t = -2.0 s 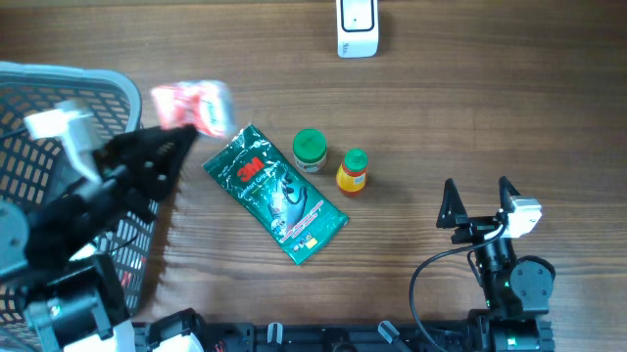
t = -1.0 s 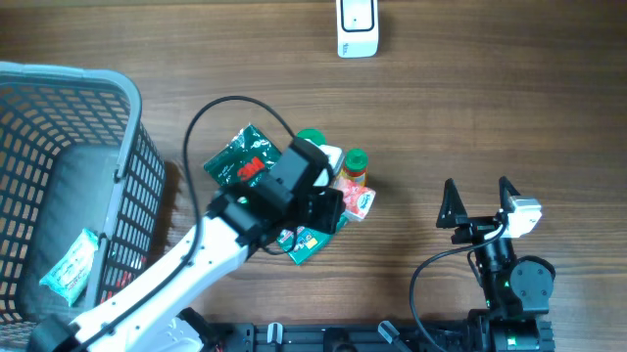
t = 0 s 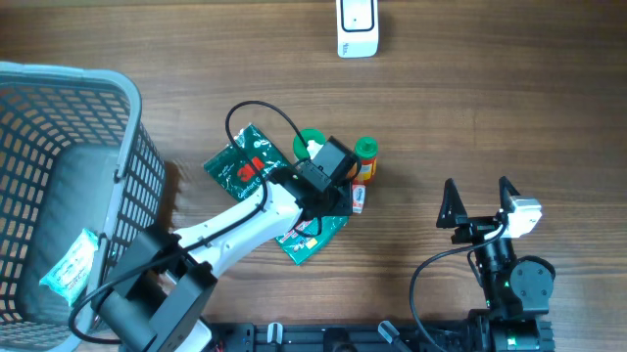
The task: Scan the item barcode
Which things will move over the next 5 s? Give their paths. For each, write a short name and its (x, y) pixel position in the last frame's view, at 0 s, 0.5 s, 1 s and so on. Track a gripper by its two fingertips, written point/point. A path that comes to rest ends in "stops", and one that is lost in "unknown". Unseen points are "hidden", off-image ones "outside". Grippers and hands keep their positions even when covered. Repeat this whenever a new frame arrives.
robot's left gripper: (330, 198)/(350, 198) (305, 168)/(350, 168) (157, 89)/(207, 60) (15, 157)/(44, 97) (20, 211)/(31, 151) (47, 224)/(63, 170) (62, 245)/(70, 193) (98, 277)/(97, 238) (82, 288)/(68, 244) (91, 281)/(83, 258) (49, 260)/(43, 237)

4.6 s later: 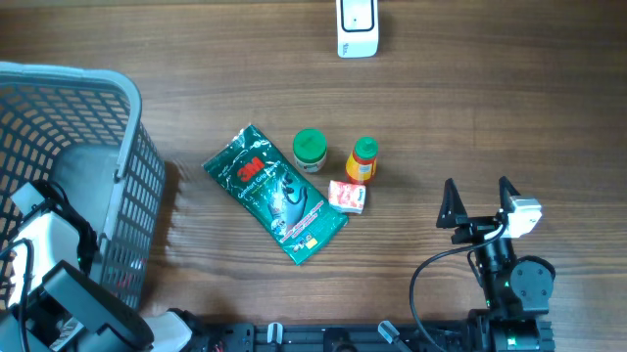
light teal wipes packet: hidden hidden (100, 213) (100, 213) (100, 213) hidden (84, 198) (71, 166) (141, 158) (273, 167) (332, 176)
robot's left gripper: (90, 281)/(85, 261) (30, 243)/(21, 216) (31, 163)/(25, 135) (27, 214)/(20, 152) (96, 230)/(113, 186) (119, 222)/(123, 211) (72, 200)/(75, 187) (47, 168)/(49, 154) (129, 143)/(133, 132) (278, 148)/(289, 142) (344, 175)/(356, 173)

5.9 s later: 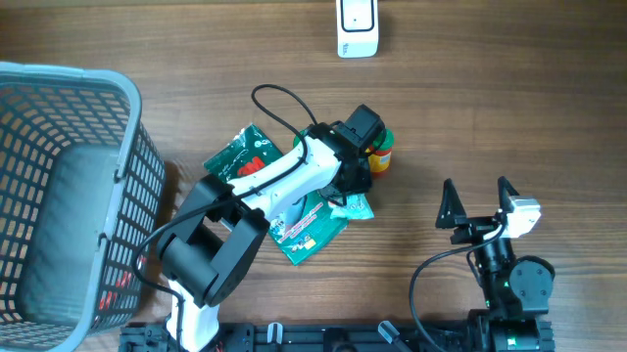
red stick sachet: (120, 284) hidden hidden hidden (120, 284) (120, 284) (120, 284) (120, 283) (121, 282) (106, 274) (81, 261)
robot's left gripper: (344, 190)/(361, 186) (342, 166)/(376, 158) (229, 122)/(283, 97) (18, 206)/(34, 138) (65, 275)/(47, 222) (86, 284)/(76, 235) (112, 294)/(100, 250) (119, 297)/(106, 259) (135, 300)/(114, 263) (119, 281)/(117, 278) (124, 294)/(124, 294)

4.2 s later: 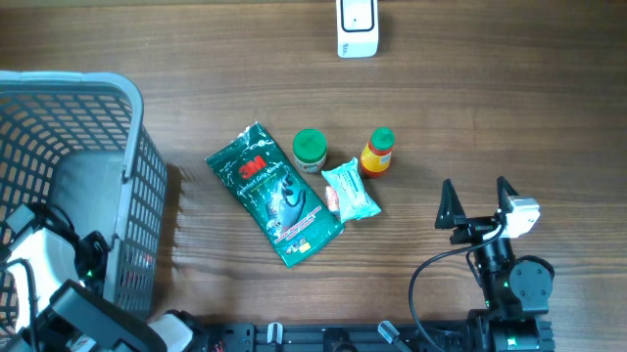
red stick sachet: (122, 282) (96, 269) (71, 256) (40, 219) (34, 186) (54, 140) (146, 142) (238, 144) (298, 174) (310, 199) (316, 218)
robot's left gripper: (130, 294)/(110, 263) (118, 281)/(117, 281) (94, 276)/(94, 275) (37, 221)/(37, 221) (27, 184)/(27, 184) (55, 137)/(55, 137) (119, 99)/(119, 99) (245, 138)/(245, 138) (291, 179)/(292, 179) (322, 204)/(323, 204) (314, 226)/(332, 205)

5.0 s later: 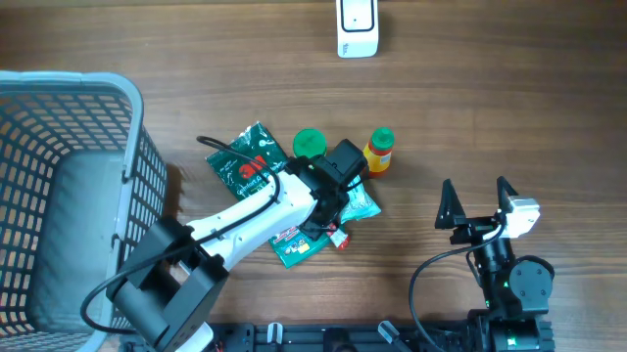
robot's left gripper: (314, 226)/(332, 205) (299, 166)/(339, 142) (153, 59)/(201, 9) (7, 70)/(61, 5) outside outside outside outside outside outside (10, 309)/(45, 279)
robot's right gripper: (447, 182)/(496, 179) (447, 182)/(496, 179) (447, 182)/(496, 179) (447, 182)/(496, 179) (447, 182)/(496, 179) (447, 182)/(496, 179) (447, 182)/(496, 179) (448, 181)/(495, 180) (437, 185)/(453, 187) (434, 176)/(456, 180) (426, 159)/(444, 172)

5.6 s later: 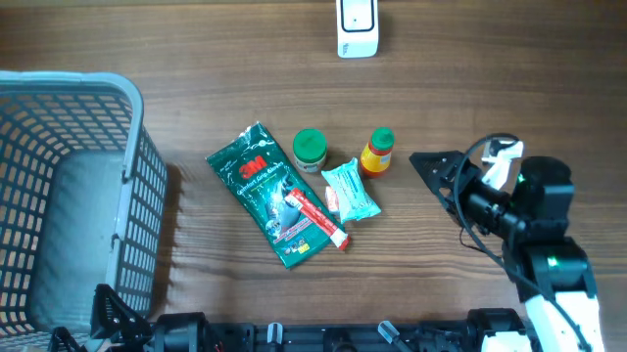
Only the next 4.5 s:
red and yellow bottle with green cap: (377, 153) (377, 153) (377, 153) (377, 153) (377, 153) (377, 153) (378, 153) (385, 149) (407, 133) (403, 138)
robot's right gripper: (413, 157)/(431, 183) (407, 159)/(424, 187) (403, 154)/(420, 173) (405, 137)/(439, 154) (368, 102)/(418, 109) (356, 138)/(398, 138) (366, 146)/(396, 145) (379, 144)/(400, 148) (404, 118)/(418, 135) (400, 116)/(414, 139)

